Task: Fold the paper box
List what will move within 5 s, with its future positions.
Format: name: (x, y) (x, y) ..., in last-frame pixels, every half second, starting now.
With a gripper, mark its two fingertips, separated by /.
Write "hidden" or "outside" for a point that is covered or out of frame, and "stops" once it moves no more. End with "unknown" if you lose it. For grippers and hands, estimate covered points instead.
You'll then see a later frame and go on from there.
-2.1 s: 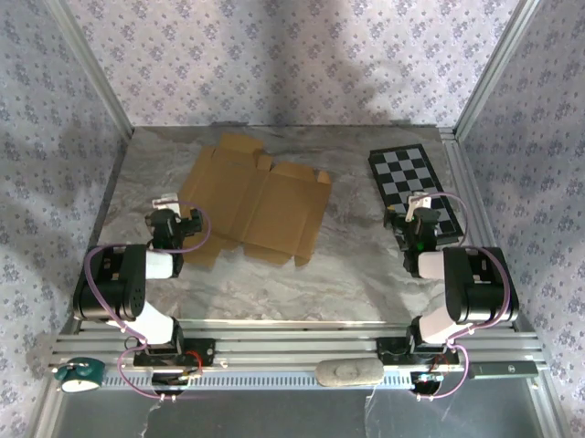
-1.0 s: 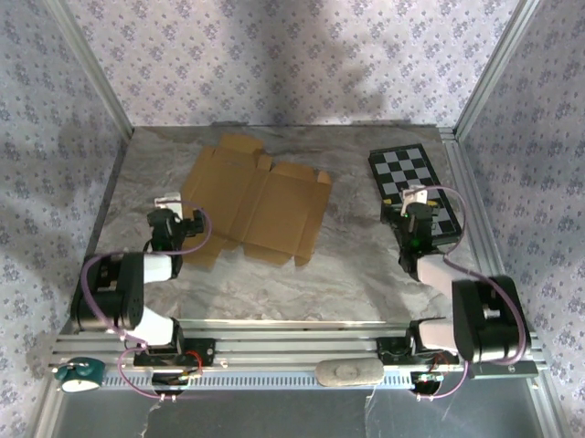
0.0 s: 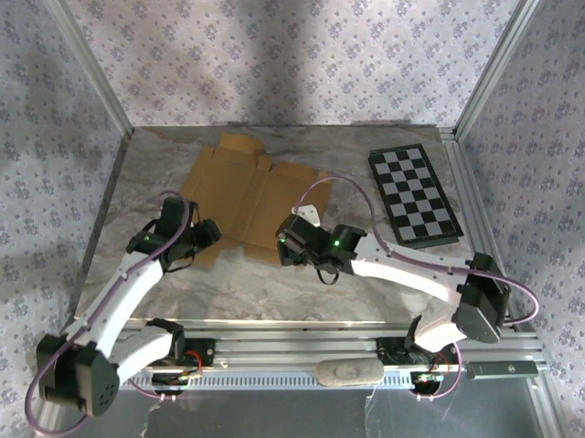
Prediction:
brown cardboard box: (248, 203) (248, 203) (249, 202) (255, 198) (271, 186) (285, 184) (296, 190) (307, 196) stops
robot's left gripper: (198, 242)/(214, 232) (187, 249)/(199, 239) (179, 271)/(191, 253) (194, 265)/(199, 253) (201, 213)/(201, 213) (243, 200)/(243, 200) (247, 201)/(247, 201) (247, 204)/(247, 204) (247, 211)/(247, 211) stops
robot's right gripper: (288, 247)/(316, 242) (291, 233)/(308, 234) (283, 226)/(298, 228) (283, 229)/(299, 231) (291, 212)/(307, 215) (310, 162)/(331, 178) (327, 114)/(340, 135) (326, 176)/(350, 159) (327, 161)/(336, 130) (330, 175)/(335, 148) (334, 174)/(340, 146)

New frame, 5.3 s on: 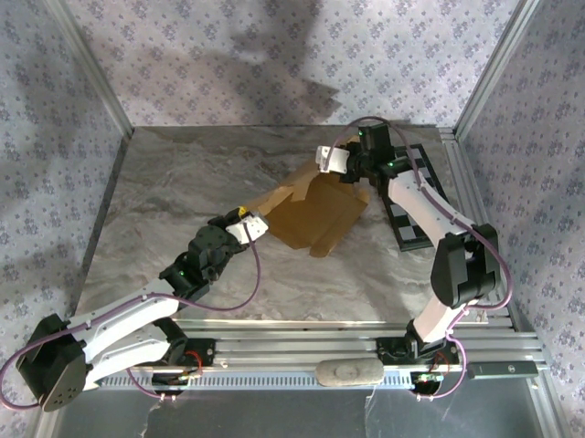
brown cardboard box: (311, 198) (283, 208) (276, 208) (278, 206) (278, 208) (275, 207) (270, 209) (268, 208) (272, 204) (269, 205) (267, 207)
robot's left gripper: (246, 209)/(246, 209) (170, 166)/(199, 165) (172, 182)/(194, 175) (225, 160)/(231, 149) (237, 131)/(243, 123) (250, 146)/(259, 136) (252, 153)/(260, 140) (254, 147)/(254, 147) (189, 162)/(197, 151) (183, 204)/(190, 197) (198, 183)/(202, 175)
robot's right gripper: (330, 164)/(331, 156) (313, 159)/(313, 159) (318, 166)/(318, 166) (313, 166)/(313, 166) (312, 167)/(312, 167) (312, 167)/(312, 167) (303, 169)/(303, 169) (302, 169)/(302, 169) (313, 164)/(313, 164) (316, 169)/(316, 169) (317, 169)/(317, 169)

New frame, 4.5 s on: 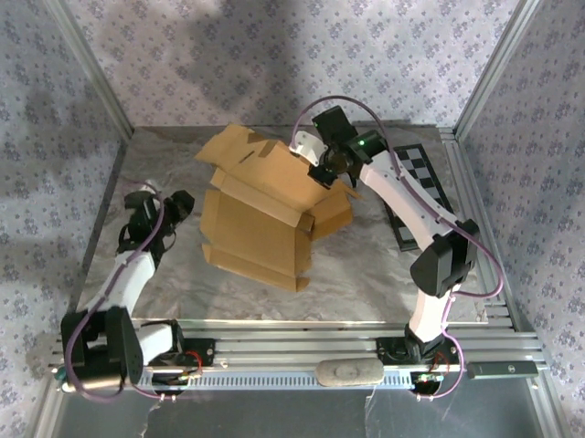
brown cardboard box: (269, 205) (267, 207) (270, 208) (273, 210) (271, 213) (272, 216) (291, 242) (295, 237) stops
robot's left gripper: (183, 203)/(190, 196) (198, 182)/(202, 175) (207, 174)/(211, 167) (226, 187)/(233, 182) (221, 189)/(230, 186) (206, 193)/(222, 189) (180, 208)/(190, 197) (188, 217)/(204, 209) (201, 202)/(221, 200) (222, 200)/(223, 200) (222, 200)/(222, 200)
robot's right gripper: (316, 169)/(316, 169) (317, 169)/(317, 169) (318, 164)/(318, 164) (317, 166)/(317, 166) (314, 167)/(314, 167) (314, 167)/(314, 167) (299, 177)/(299, 177) (301, 172)/(301, 172) (301, 171)/(301, 171) (302, 172)/(302, 172) (298, 175)/(298, 175)

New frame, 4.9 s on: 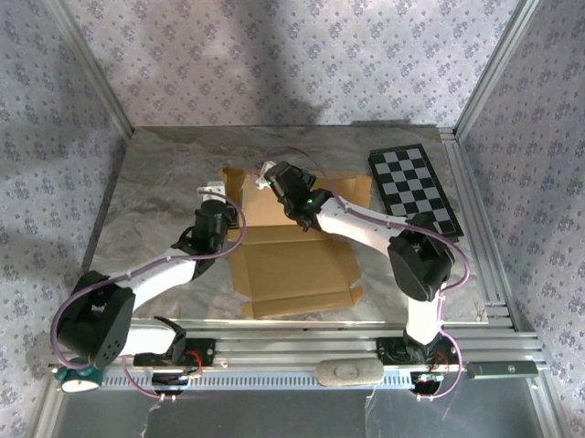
brown cardboard box: (295, 240) (293, 231) (290, 222) (290, 217) (290, 213) (294, 216) (306, 224) (320, 219) (324, 213) stops
robot's left gripper: (223, 200)/(223, 200) (217, 199)/(217, 199) (221, 194)/(221, 194) (222, 191)/(222, 191) (222, 192)/(222, 192) (223, 192)/(223, 192) (180, 197)/(204, 195) (204, 220)/(211, 218) (231, 224)/(239, 225) (245, 222)/(255, 226) (253, 219)/(264, 226)
robot's right gripper: (298, 174)/(298, 174) (296, 178)/(296, 178) (292, 163)/(319, 147) (309, 158)/(323, 180) (309, 133)/(310, 159) (307, 157)/(307, 162) (313, 168)/(313, 168) (318, 163)/(318, 163) stops

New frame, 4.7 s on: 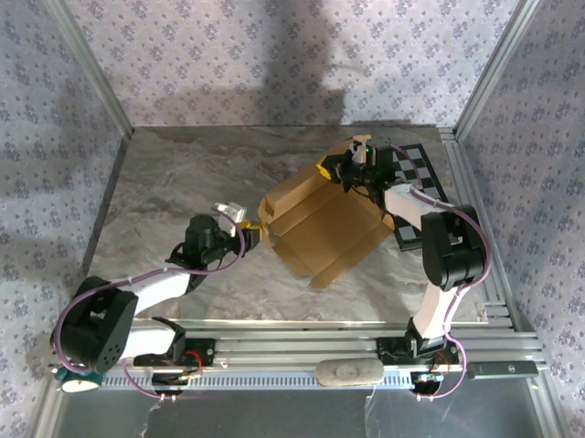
robot's left gripper: (250, 223)/(260, 228) (258, 222)/(268, 229) (263, 223)/(275, 233) (268, 216)/(282, 227) (270, 215)/(287, 226) (267, 210)/(289, 222) (266, 206)/(286, 213) (266, 203)/(278, 205) (262, 201)/(266, 201) (260, 202)/(266, 202) (261, 205)/(262, 204)

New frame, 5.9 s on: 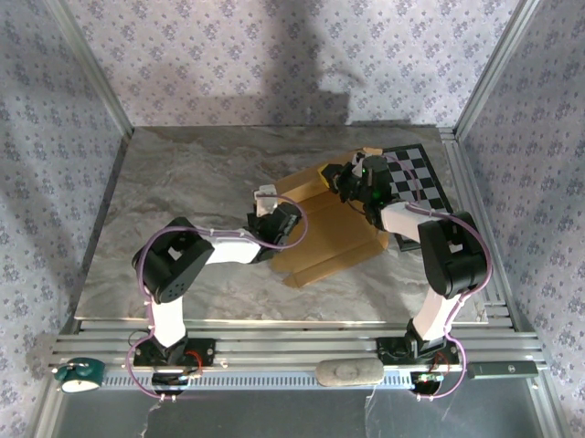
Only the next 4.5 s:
brown cardboard box: (330, 217) (313, 219) (296, 222) (293, 238) (292, 239) (293, 237) (294, 234) (294, 229) (292, 222) (284, 203)
robot's left gripper: (260, 204)/(261, 204) (241, 198)/(243, 198) (236, 187)/(237, 187) (238, 198)/(239, 198) (239, 197)/(240, 197) (239, 196)/(241, 196) (236, 195)/(237, 195) (235, 194)/(237, 194) (233, 193)/(234, 193) (214, 182)/(215, 181)
robot's right gripper: (320, 172)/(320, 172) (324, 161)/(331, 173) (362, 170)/(373, 181) (366, 179)/(375, 188) (341, 179)/(357, 189) (334, 182)/(350, 191) (332, 176)/(341, 183) (331, 168)/(333, 171) (327, 162)/(331, 167) (380, 169)/(384, 176)

